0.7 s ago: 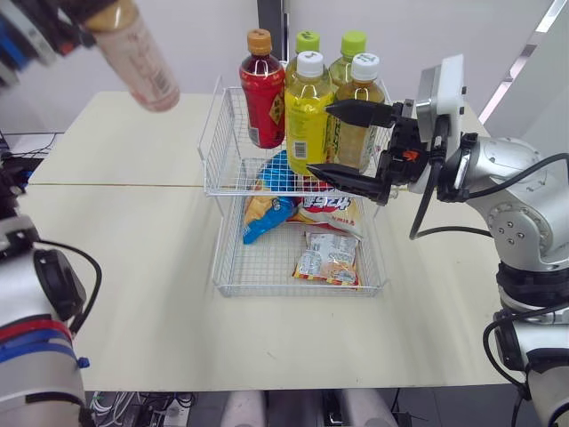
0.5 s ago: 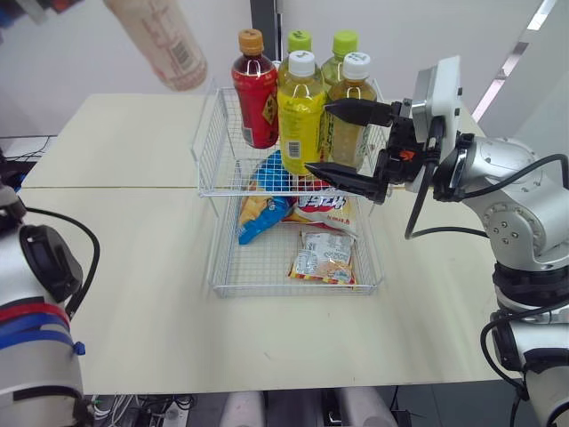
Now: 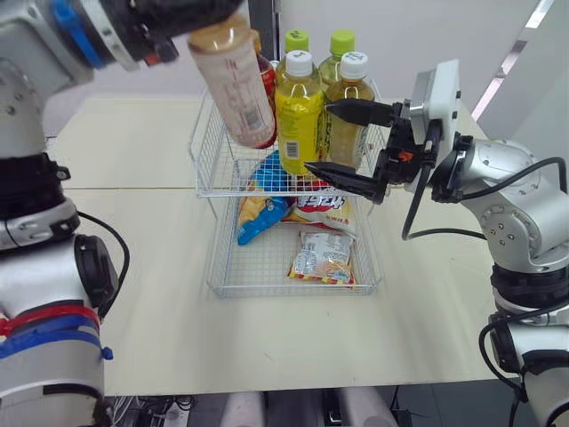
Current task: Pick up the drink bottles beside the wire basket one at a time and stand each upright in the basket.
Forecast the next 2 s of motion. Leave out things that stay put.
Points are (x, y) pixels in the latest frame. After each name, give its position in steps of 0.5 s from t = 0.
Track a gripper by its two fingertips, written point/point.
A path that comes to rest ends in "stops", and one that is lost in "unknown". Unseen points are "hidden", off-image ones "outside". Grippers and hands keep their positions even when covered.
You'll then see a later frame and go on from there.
pink-capped drink bottle with pale pink label: (233, 78) (249, 117) (252, 117) (255, 116) (258, 116)
left gripper: (247, 2)/(226, 0) (273, 70)/(252, 50) (218, 100)/(188, 82) (163, 129)/(124, 114) (119, 153)/(73, 140)
right gripper: (304, 165)/(325, 107) (308, 166)/(328, 108) (360, 158)/(386, 110) (412, 150)/(444, 113) (454, 144)/(490, 116)

